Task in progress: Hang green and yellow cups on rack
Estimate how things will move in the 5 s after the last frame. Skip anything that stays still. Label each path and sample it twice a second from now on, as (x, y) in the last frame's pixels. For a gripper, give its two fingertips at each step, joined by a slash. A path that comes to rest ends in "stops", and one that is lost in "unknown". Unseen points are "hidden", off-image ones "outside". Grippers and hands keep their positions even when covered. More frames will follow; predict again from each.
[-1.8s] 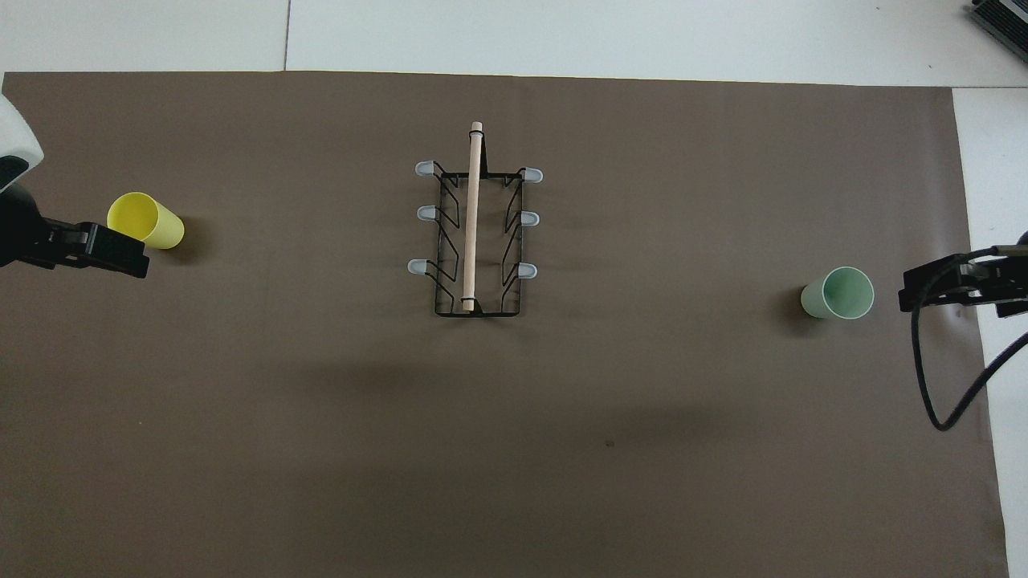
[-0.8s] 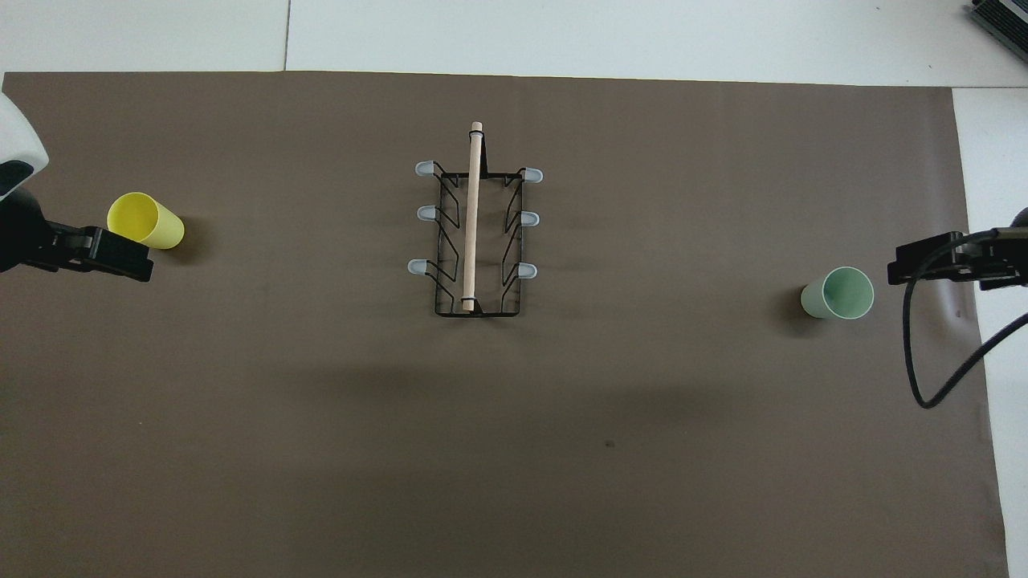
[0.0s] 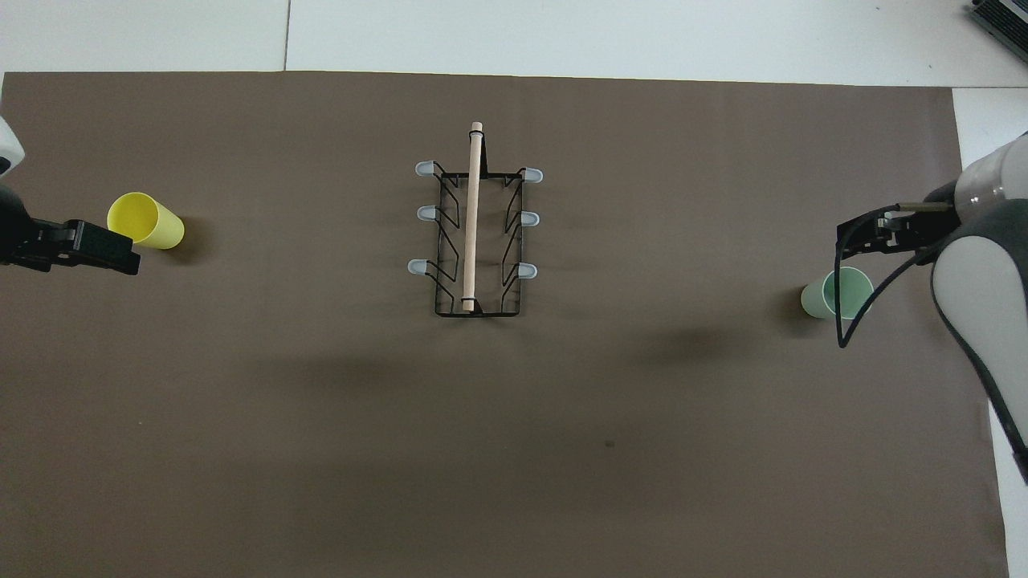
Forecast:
yellow cup: (146, 222) (146, 222) (146, 222) (146, 222) (146, 222) (146, 222) (146, 222) (146, 222) (147, 219) (154, 213) (125, 185)
green cup: (838, 294) (838, 294) (838, 294) (838, 294) (838, 294) (843, 289) (848, 290) (854, 290) (813, 264) hidden (696, 207)
robot's left gripper: (132, 264)/(49, 262) (127, 236)/(56, 249) (105, 189)/(57, 229) (84, 163)/(69, 220) (74, 178)/(80, 236) (116, 218)/(122, 273) (103, 214)/(115, 267) (128, 207)/(141, 258) (160, 202)/(172, 252) (163, 199)/(176, 245) (144, 171)/(159, 209)
robot's right gripper: (916, 256)/(842, 251) (866, 221)/(803, 228) (823, 223)/(782, 264) (813, 249)/(798, 302) (816, 263)/(818, 318) (823, 258)/(834, 312) (831, 266)/(841, 318) (847, 270)/(853, 309) (810, 236)/(797, 276) (752, 211)/(722, 245) (708, 202)/(671, 227)

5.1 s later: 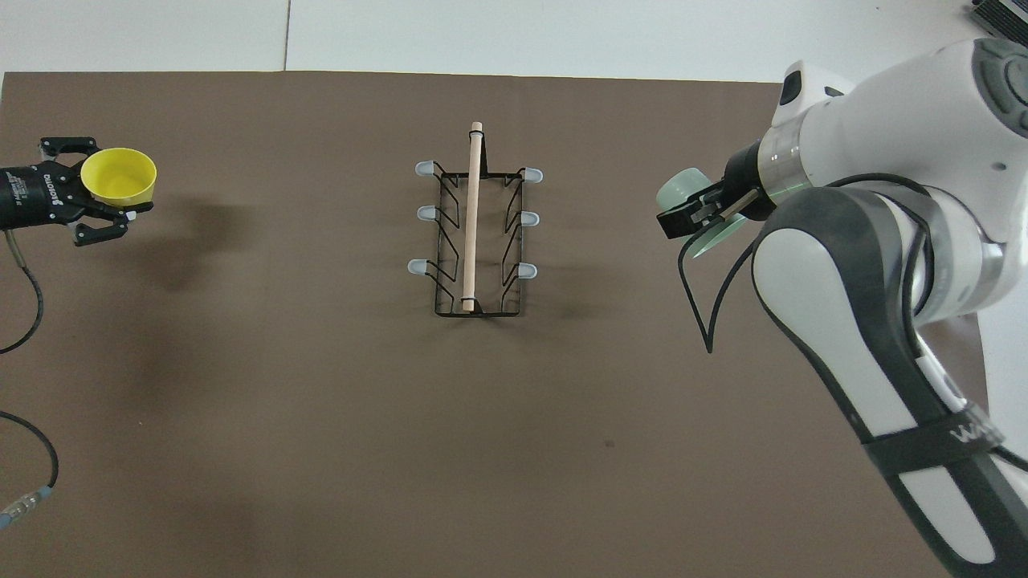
yellow cup: (117, 178) (128, 168) (166, 190) (272, 227) (337, 236) (354, 235) (372, 235) (390, 238) (407, 252) (412, 262) (417, 268)
green cup: (696, 207) (644, 195) (584, 207) (546, 242) (536, 251) (534, 252) (531, 253) (527, 254) (525, 260) (527, 267) (524, 273)
robot's left gripper: (134, 162)/(150, 202) (134, 144)/(142, 193) (181, 163)/(174, 217) (277, 194)/(254, 242) (332, 197)/(307, 241) (366, 203)/(329, 236) (392, 212)/(355, 241) (411, 216)/(373, 243) (423, 233)/(385, 260) (430, 241)/(392, 268) (445, 240)/(389, 280)
robot's right gripper: (701, 197)/(664, 220) (644, 173)/(614, 200) (578, 187)/(550, 217) (544, 217)/(515, 249) (534, 223)/(506, 259) (535, 224)/(506, 260) (526, 230)/(497, 266) (525, 226)/(496, 262) (522, 232)/(493, 266) (537, 226)/(496, 274) (578, 205)/(537, 256)

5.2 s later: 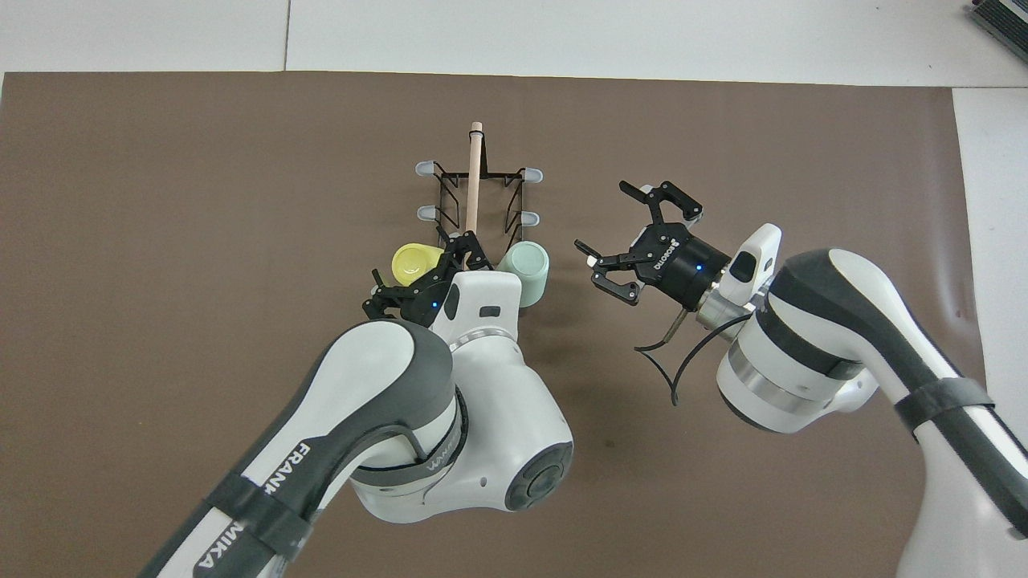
robot's left gripper: (438, 230)/(380, 271) (368, 197)/(299, 227) (300, 199)/(223, 210) (204, 221)/(129, 221) (142, 241)/(62, 233) (137, 259)/(54, 247) (144, 275)/(60, 261) (151, 287)/(65, 272) (141, 287)/(52, 271) stops
robot's right gripper: (621, 187)/(581, 241) (716, 176)/(687, 235) (814, 180)/(795, 240) (876, 163)/(862, 226) (887, 161)/(859, 225) (882, 200)/(822, 247) (956, 257)/(875, 266) (1010, 301)/(924, 298) (1010, 302)/(924, 298) (984, 299)/(897, 296) (971, 281)/(884, 275)

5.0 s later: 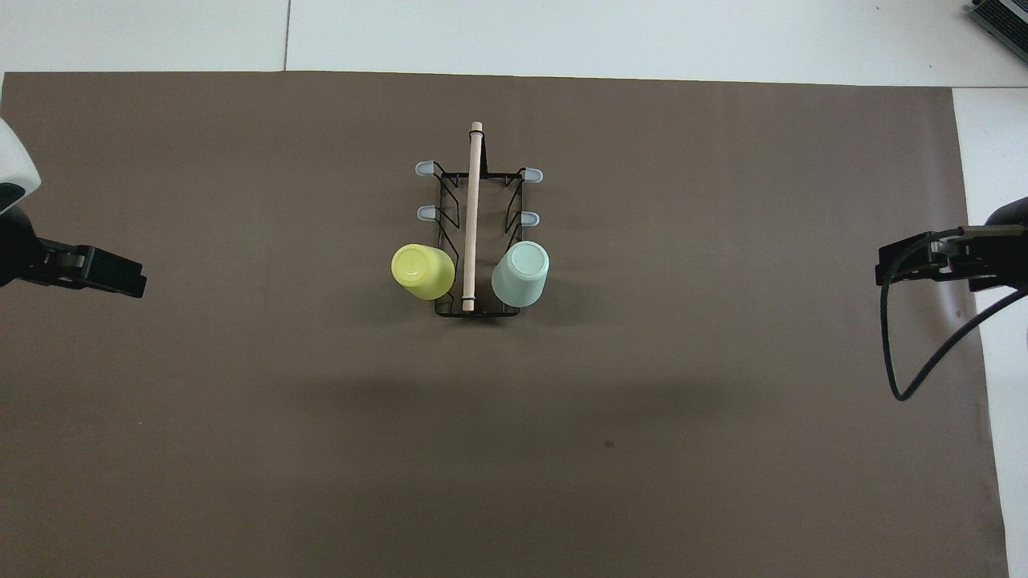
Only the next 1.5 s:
robot's left gripper: (137, 286)/(50, 275) (143, 291)/(57, 280) (155, 286)/(69, 273) (260, 276)/(179, 267)

